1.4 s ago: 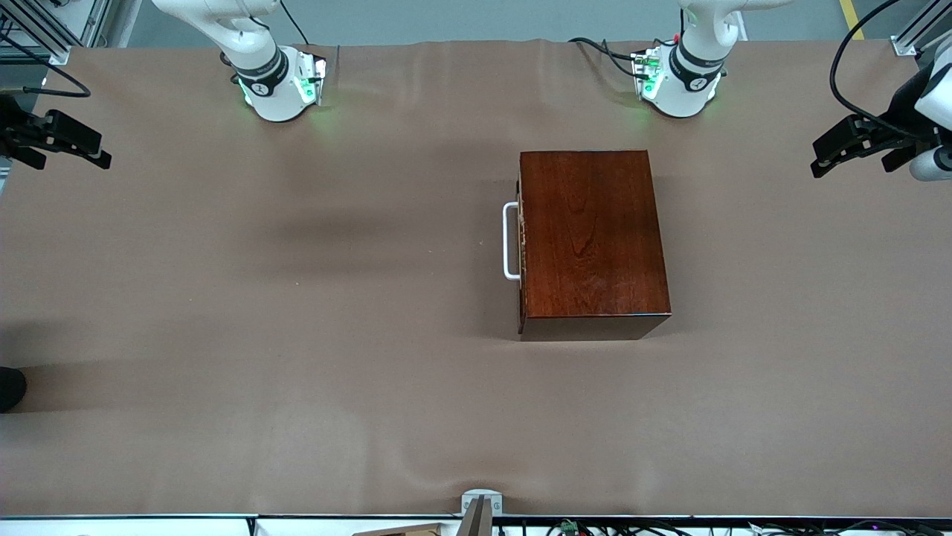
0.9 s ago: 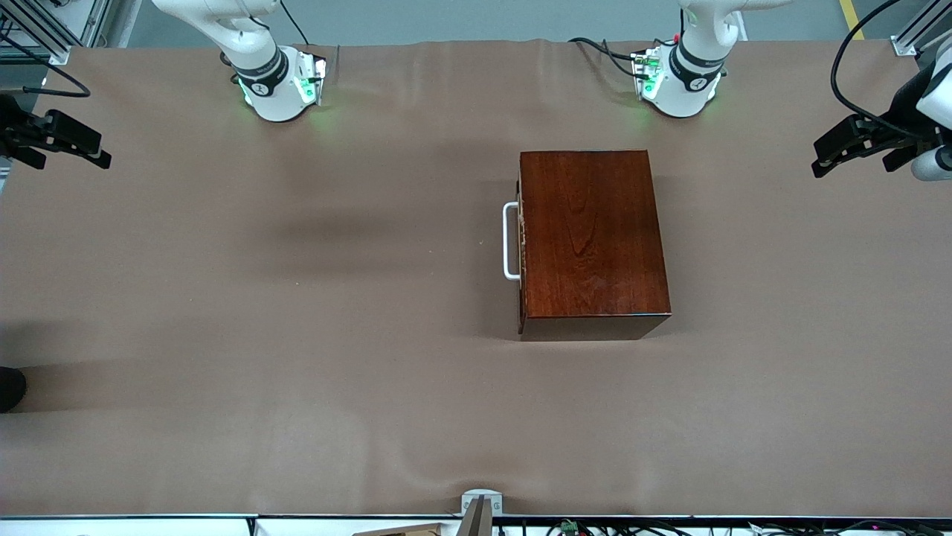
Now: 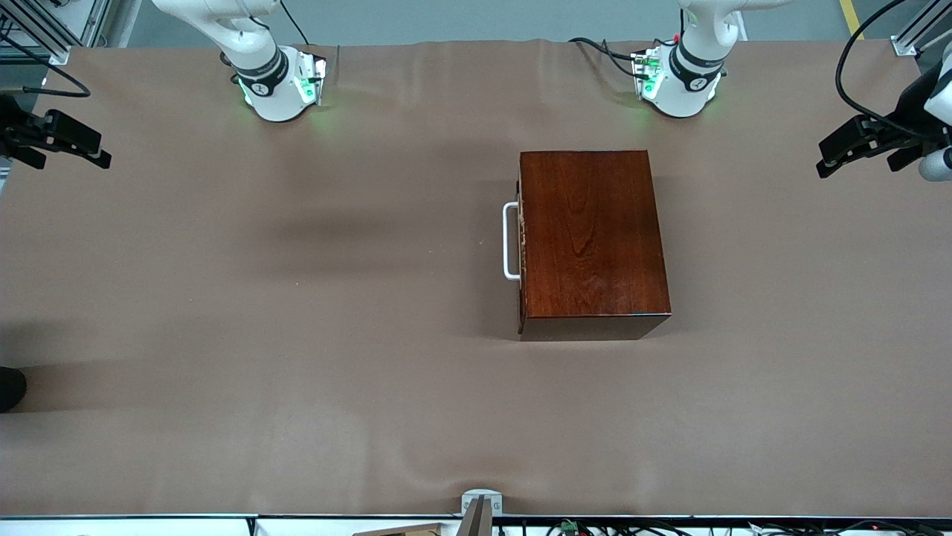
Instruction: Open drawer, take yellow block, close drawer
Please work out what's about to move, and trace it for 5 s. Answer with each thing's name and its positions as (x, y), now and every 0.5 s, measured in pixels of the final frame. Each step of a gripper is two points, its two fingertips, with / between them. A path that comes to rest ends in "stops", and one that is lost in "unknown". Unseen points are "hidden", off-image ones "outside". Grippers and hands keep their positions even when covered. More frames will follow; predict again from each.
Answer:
robot's left gripper: (822, 173)/(888, 166) (819, 173)/(885, 167) (742, 182)/(806, 184) (615, 201)/(673, 209) (507, 207)/(558, 215) (461, 226)/(507, 228) (462, 238)/(504, 237) (466, 240)/(506, 239) (469, 241)/(509, 240) (473, 243)/(512, 242) (474, 248)/(512, 244)

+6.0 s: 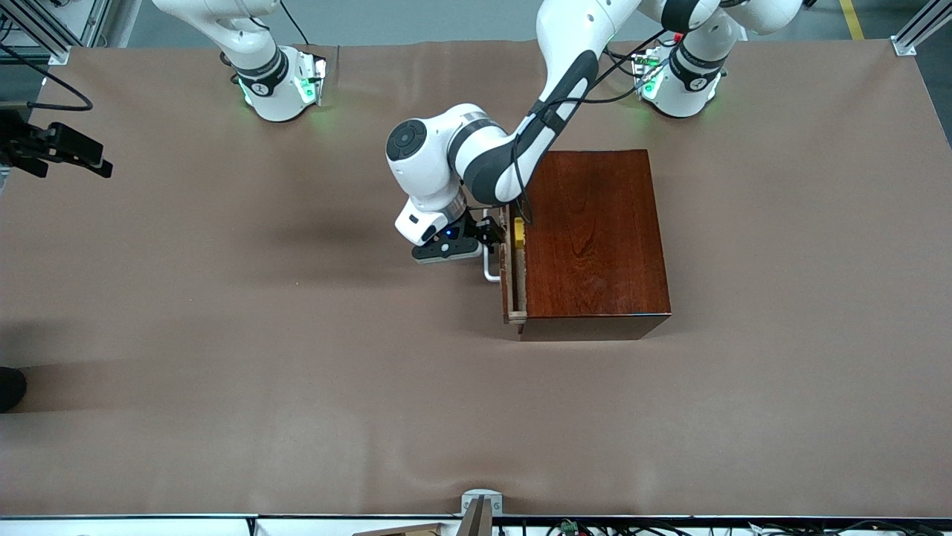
wooden drawer with white handle: (559, 244) (552, 244) (545, 244) (539, 244) (532, 244) (520, 244) (512, 244) stops
yellow block: (527, 232) (520, 232) (514, 232) (507, 232) (501, 232) (489, 232) (481, 232) stops
robot's left gripper: (450, 255)/(489, 250) (437, 256)/(477, 251) (432, 256)/(473, 250) (425, 256)/(466, 250) (420, 257)/(461, 251) (405, 257)/(447, 251) (401, 254)/(443, 248) (381, 244)/(425, 238) (416, 251)/(466, 240) (573, 240)/(627, 217) (715, 239)/(774, 217)
robot's right gripper: (49, 171)/(108, 172) (45, 183)/(105, 184) (41, 183)/(101, 185) (41, 187)/(100, 189) (34, 206)/(96, 209) (43, 233)/(102, 238) (61, 242)/(111, 252) (126, 231)/(162, 257) (193, 216)/(224, 252) (279, 200)/(299, 245) (362, 198)/(371, 245)

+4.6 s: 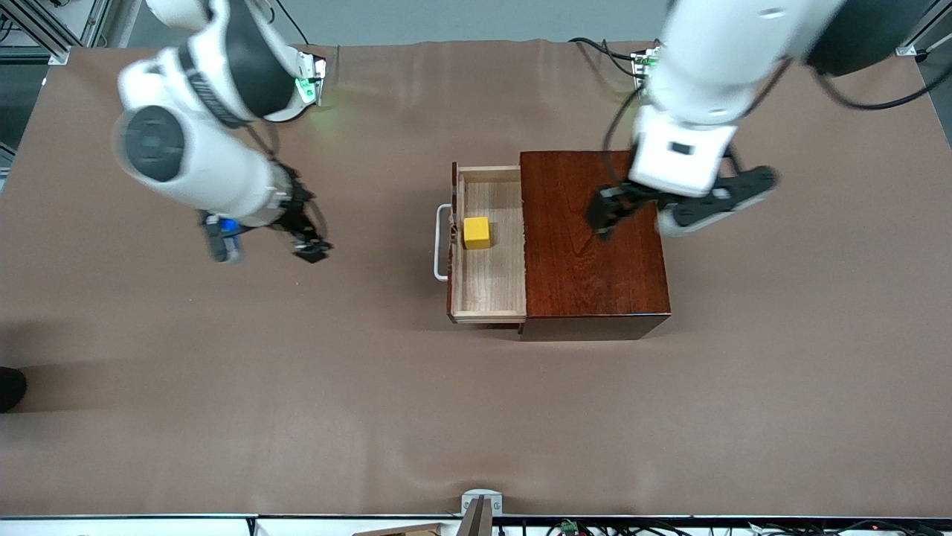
yellow block: (476, 232) (476, 232) (476, 232) (476, 232) (476, 232) (476, 232) (468, 234) (429, 251) (349, 256) (269, 268) (262, 269)
robot's left gripper: (604, 237)/(659, 213) (753, 239)/(814, 219) (825, 195)/(895, 182) (828, 175)/(897, 167) (831, 176)/(898, 168) (831, 177)/(899, 169) (827, 177)/(895, 169) (826, 182)/(893, 174) (822, 184)/(890, 177) (823, 184)/(891, 177) (718, 195)/(781, 188)
robot's right gripper: (311, 199)/(328, 246) (378, 199)/(384, 246) (435, 211)/(435, 256) (466, 205)/(467, 248) (477, 207)/(479, 247) (477, 208)/(480, 242) (471, 219)/(472, 243) (431, 240)/(432, 267) (345, 242)/(355, 269) (257, 257)/(276, 278) (247, 260)/(268, 278)

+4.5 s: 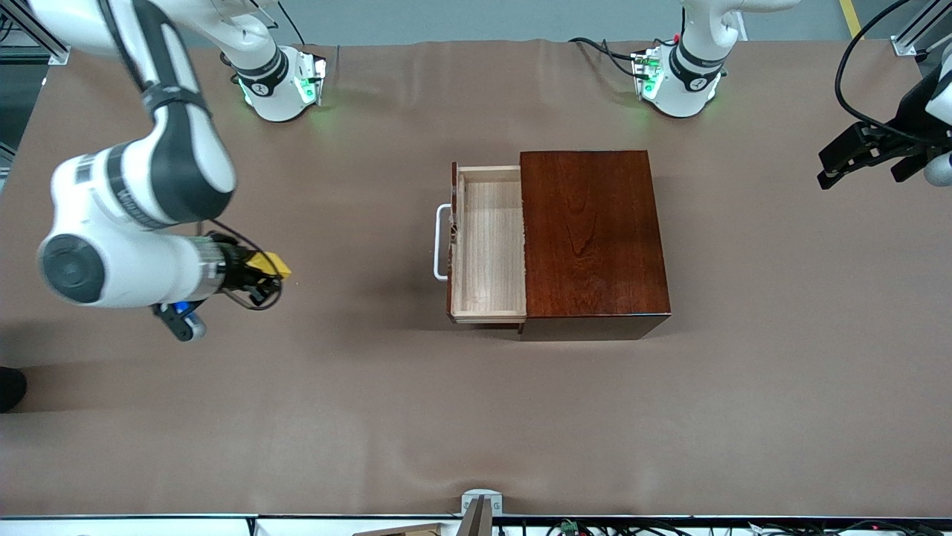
yellow block: (269, 268) (262, 269) (255, 271) (247, 280) (239, 290) (235, 295) (237, 295) (216, 292) (207, 292) stops
robot's left gripper: (823, 184)/(891, 177) (722, 195)/(785, 187) (594, 215)/(649, 201) (504, 228)/(552, 209) (453, 239)/(496, 219) (423, 233)/(465, 214) (403, 233)/(443, 214) (383, 234)/(421, 215) (370, 237)/(405, 217) (388, 256)/(418, 233) (400, 261)/(427, 237)
robot's right gripper: (259, 256)/(278, 278) (247, 260)/(268, 278) (247, 260)/(268, 278) (240, 262)/(263, 278) (238, 265)/(261, 280) (238, 265)/(261, 280) (222, 287)/(248, 296) (204, 296)/(231, 301) (193, 284)/(217, 287) (185, 289)/(208, 290) (196, 288)/(218, 289)

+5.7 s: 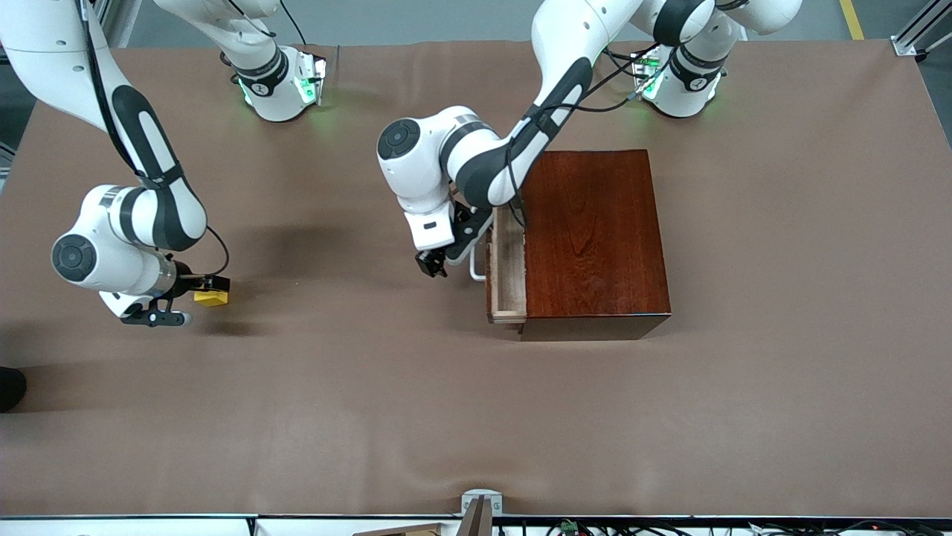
wooden drawer with white handle: (546, 244) (569, 244) (577, 244) stops
robot's left gripper: (443, 273)/(464, 245) (471, 279)/(491, 244) (482, 280)/(501, 245) (475, 278)/(493, 241) (486, 281)/(512, 241) (592, 276)/(628, 234) (716, 274)/(763, 238) (826, 254)/(890, 230) (886, 211)/outside (895, 200)/outside (895, 197)/outside
robot's right gripper: (186, 286)/(224, 287) (166, 288)/(207, 288) (124, 295)/(171, 296) (81, 288)/(134, 289) (54, 256)/(112, 256) (27, 227)/(91, 227) (9, 185)/(75, 184) (36, 178)/(99, 177) (41, 174)/(103, 172) stops

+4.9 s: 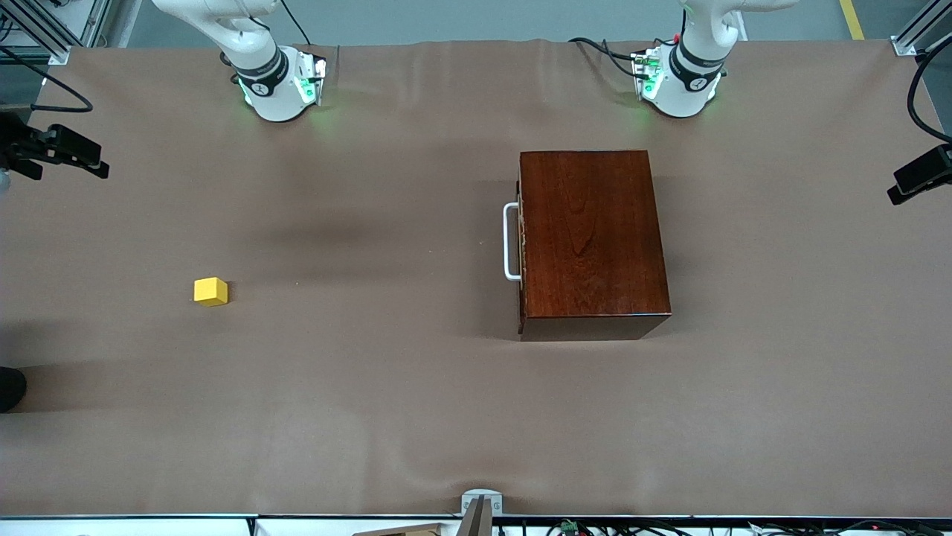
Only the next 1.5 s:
robot's left gripper: (895, 198)/outside (876, 186)/(948, 176) (818, 176)/(886, 172) (809, 148)/(878, 149)

